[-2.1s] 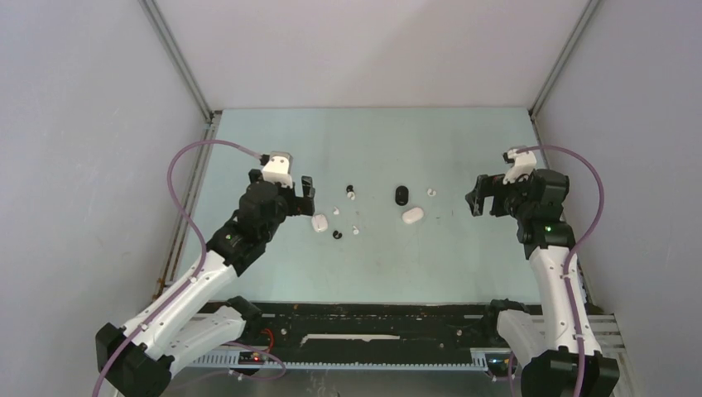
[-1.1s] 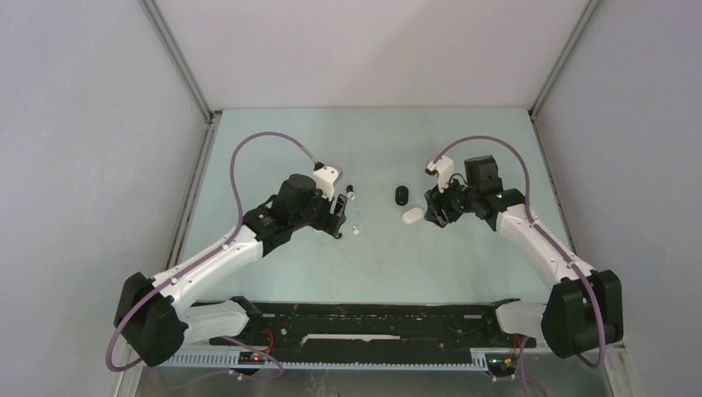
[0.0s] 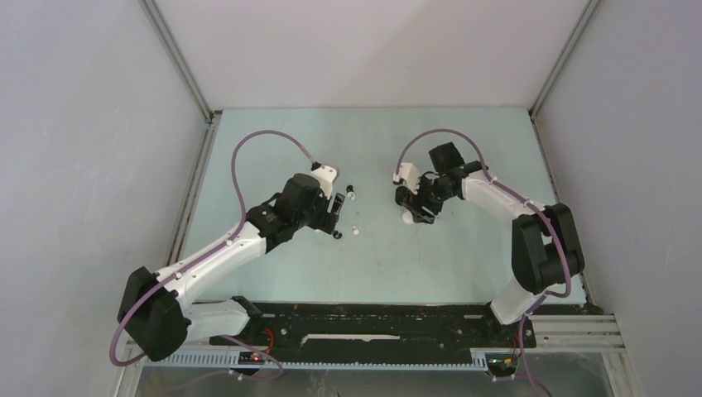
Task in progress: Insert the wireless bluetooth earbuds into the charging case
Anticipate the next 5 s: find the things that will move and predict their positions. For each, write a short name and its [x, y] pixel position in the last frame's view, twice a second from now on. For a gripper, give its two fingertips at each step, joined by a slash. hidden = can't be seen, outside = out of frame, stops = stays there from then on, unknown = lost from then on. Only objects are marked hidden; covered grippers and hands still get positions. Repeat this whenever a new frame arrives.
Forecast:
white oval charging case: [412, 215] [412, 215] [416, 217] [420, 220] [424, 223] [421, 221] [411, 220] [396, 241] hidden hidden hidden
robot's left gripper: [315, 207]/[337, 218] [315, 207]/[337, 218] [315, 207]/[337, 218] [317, 208]/[339, 219] [318, 209]/[340, 220] [318, 209]/[340, 220] [342, 213]/[364, 219] [374, 233]/[384, 233] [383, 247]/[390, 246] [391, 250]/[396, 249] [394, 251]/[396, 250]
robot's right gripper: [414, 220]/[419, 203] [400, 207]/[417, 188] [409, 209]/[427, 190] [422, 218]/[439, 202] [419, 224]/[433, 212] [422, 227]/[431, 220] [409, 226]/[416, 215] [401, 253]/[403, 240] stops

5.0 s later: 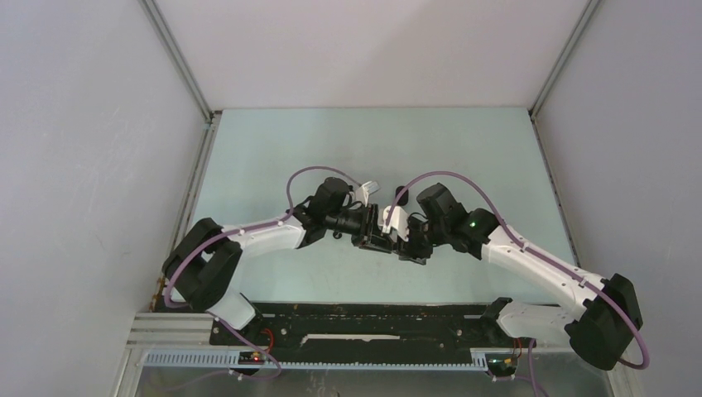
robot's left gripper: [394, 251]/[396, 250] [384, 253]/[386, 255] [384, 254]/[385, 259] [387, 258]/[388, 263] [387, 257]/[388, 266] [385, 258]/[388, 270] [386, 262]/[388, 269] stops
robot's right gripper: [399, 258]/[401, 241] [407, 236]/[409, 218] [405, 267]/[401, 251] [400, 260]/[396, 249] [398, 261]/[397, 256] [398, 265]/[397, 259] [398, 262]/[397, 256] [397, 261]/[396, 255] [397, 261]/[396, 255] [395, 259]/[394, 246] [403, 229]/[403, 220]

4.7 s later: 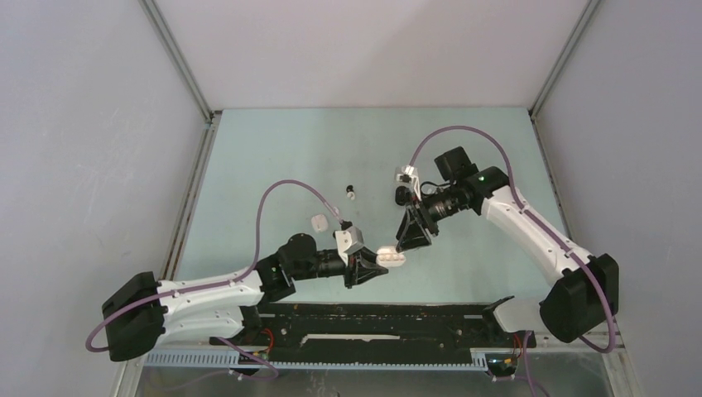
robot's right gripper: [396, 248]/[396, 238] [413, 221]/[413, 212] [407, 250]/[405, 235] [402, 256]/[399, 243] [401, 252]/[399, 247] [401, 253]/[399, 247] [400, 254]/[399, 249] [401, 254]/[399, 248] [399, 267]/[396, 253] stops

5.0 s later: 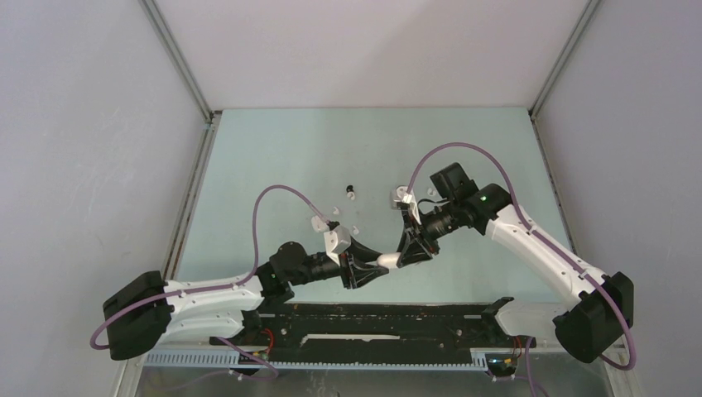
white oval charging case: [389, 260] [391, 259] [392, 259] [393, 257] [392, 256] [374, 256] [366, 256] stops
robot's left gripper: [385, 257]/[389, 269] [386, 257]/[390, 270] [388, 262]/[389, 266] [388, 262]/[389, 266] [387, 263]/[388, 268] [367, 259]/[369, 264] [361, 260]/[362, 265] [359, 263]/[361, 268] stops
robot's right gripper: [397, 262]/[396, 256] [398, 261]/[397, 255] [398, 263]/[397, 253] [398, 250]/[398, 240] [411, 222]/[413, 215] [425, 200]/[427, 198] [424, 201]/[425, 199] [426, 195]/[428, 193] stops

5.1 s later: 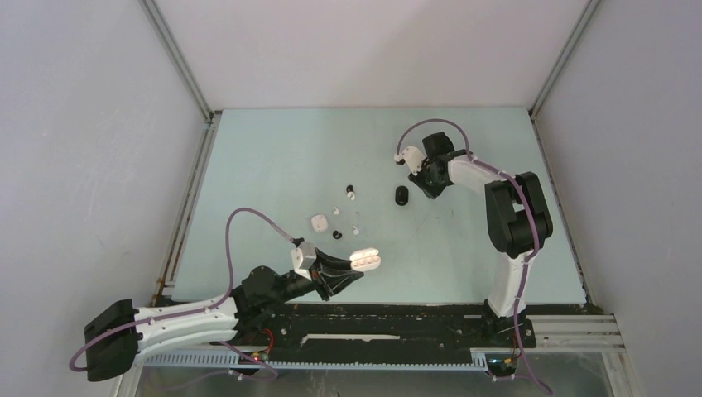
white earbud: hidden hidden hidden [401, 229] [390, 266] [379, 272] stops
robot's right gripper: [429, 195]/[431, 192] [431, 190]/[433, 188] [433, 186]/[434, 186] [406, 229]/[406, 228] [394, 266]/[394, 266] [382, 274]/[382, 274] stops

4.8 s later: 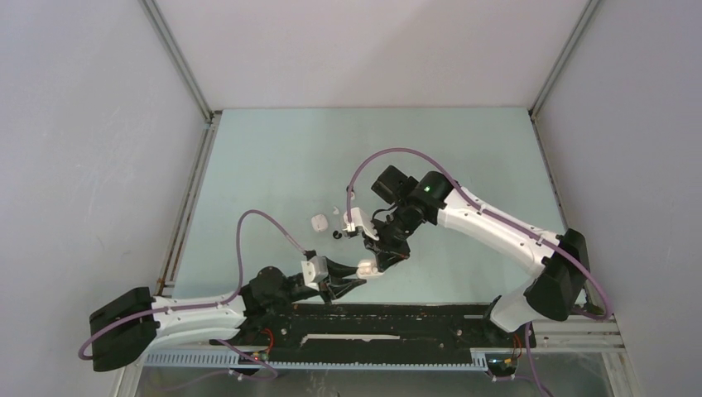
white oval charging case: [370, 269] [370, 269] [370, 268] [371, 268] [371, 269] [371, 271] [372, 271] [373, 266] [377, 254] stops
white earbud: [376, 271] [376, 271] [376, 270] [376, 270] [376, 271] [377, 273] [377, 273] [379, 267] [382, 254] stops
robot's left gripper: [365, 273]/[366, 278] [364, 272]/[366, 278] [365, 272]/[366, 277] [365, 272]/[366, 277] [365, 273]/[366, 278] [366, 276]/[367, 281] [364, 269]/[368, 281] [362, 269]/[368, 285] [361, 259]/[367, 269] [374, 260]/[379, 260] [377, 259]/[379, 260]
robot's right gripper: [379, 269]/[379, 269] [379, 271]/[378, 268] [380, 267]/[379, 262] [385, 259]/[383, 249] [378, 263]/[376, 254] [376, 264]/[375, 262] [375, 262]/[375, 260] [376, 259]/[376, 259] [379, 243]/[379, 243] stops

